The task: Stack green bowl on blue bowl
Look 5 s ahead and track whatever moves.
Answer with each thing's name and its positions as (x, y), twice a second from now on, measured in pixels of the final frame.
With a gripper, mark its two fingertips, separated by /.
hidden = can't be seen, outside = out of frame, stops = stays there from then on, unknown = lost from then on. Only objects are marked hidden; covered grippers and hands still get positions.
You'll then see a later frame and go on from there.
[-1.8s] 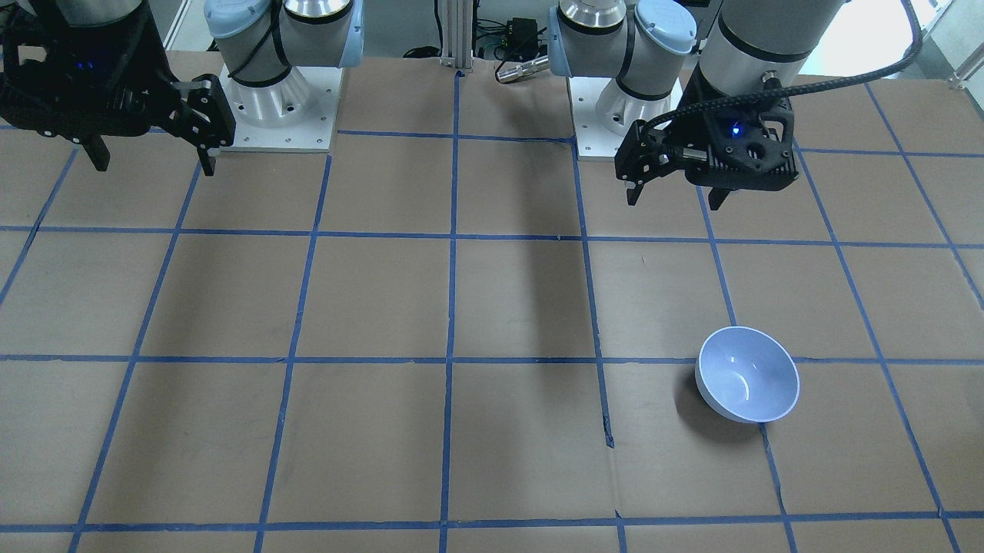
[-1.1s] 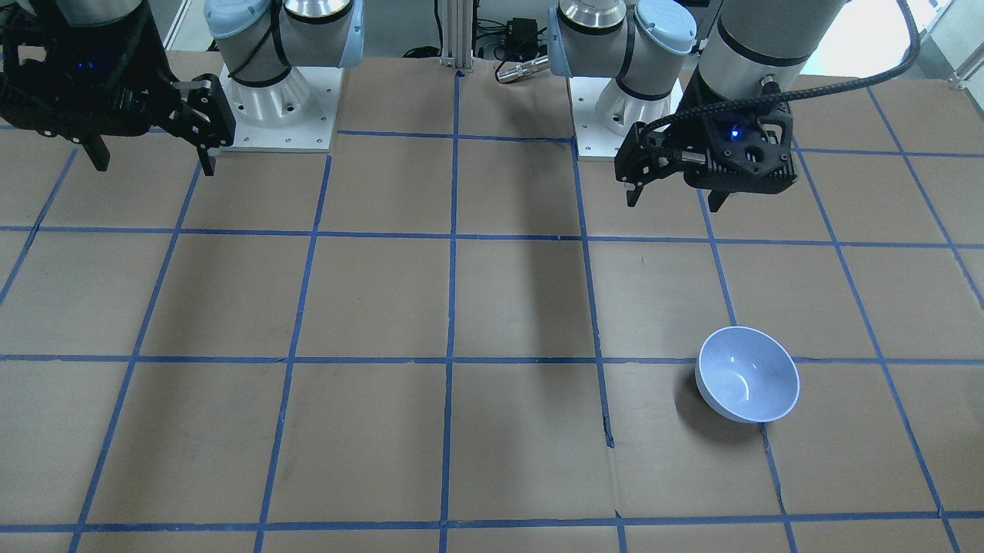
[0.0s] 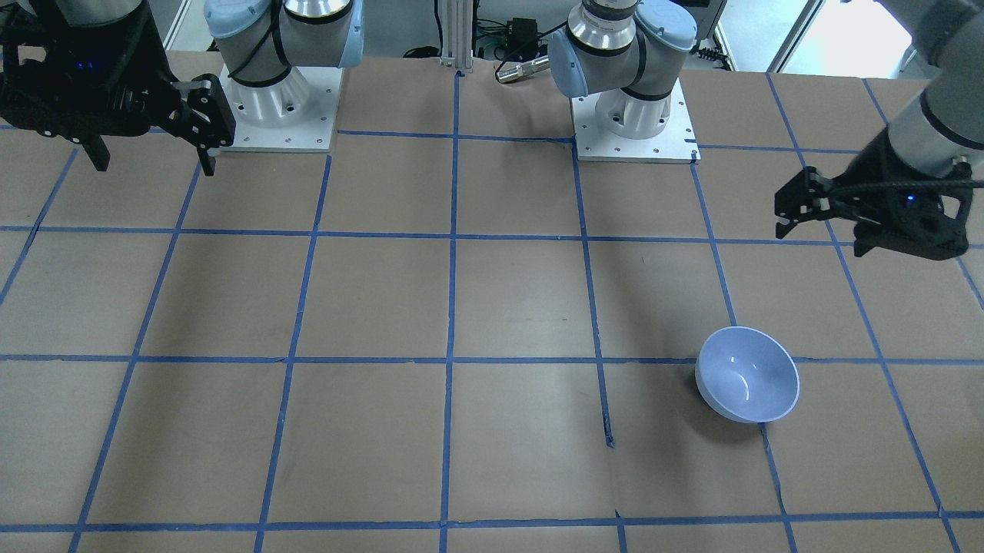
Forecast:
robot's left gripper: (852, 251)/(781, 235) (962, 291)/(894, 265) outside outside outside outside outside outside outside outside outside

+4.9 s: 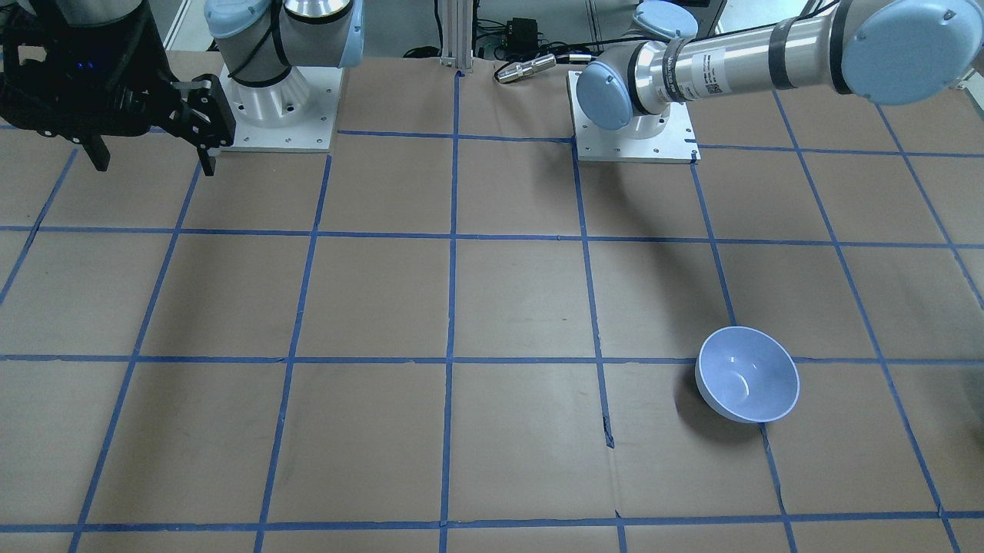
green bowl: hidden hidden hidden hidden (908, 365) (835, 360) (766, 356) (753, 369) stops
robot's left gripper: outside outside outside (982, 355)/(982, 352) (863, 299)/(862, 296) (773, 305)/(772, 302) (750, 315)/(750, 312) (749, 319)/(747, 313) (761, 332)/(743, 292) (722, 317)/(681, 269) (711, 281)/(650, 242)

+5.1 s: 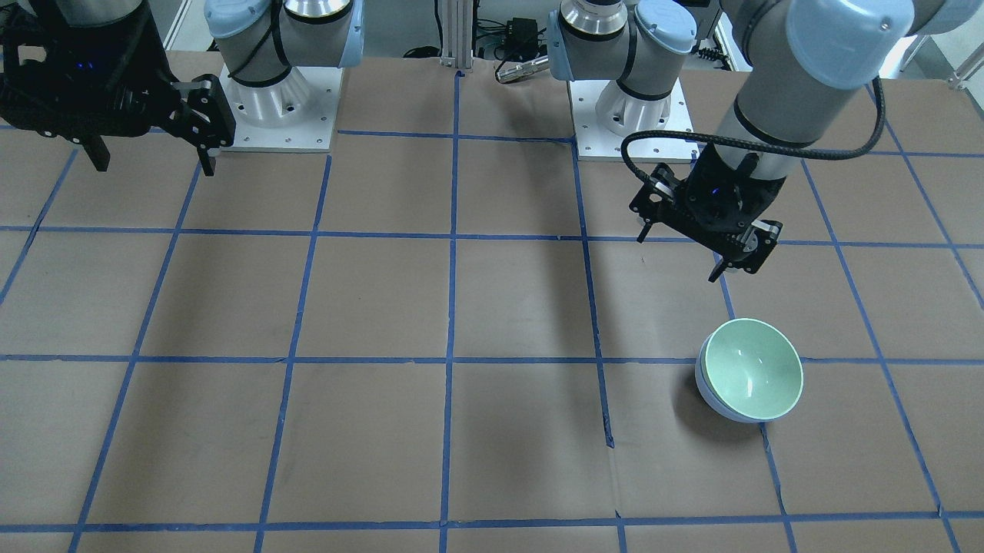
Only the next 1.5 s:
robot's left gripper: (708, 275)/(643, 240) (696, 239)/(621, 224) (715, 212)/(640, 206) (719, 198)/(646, 196)

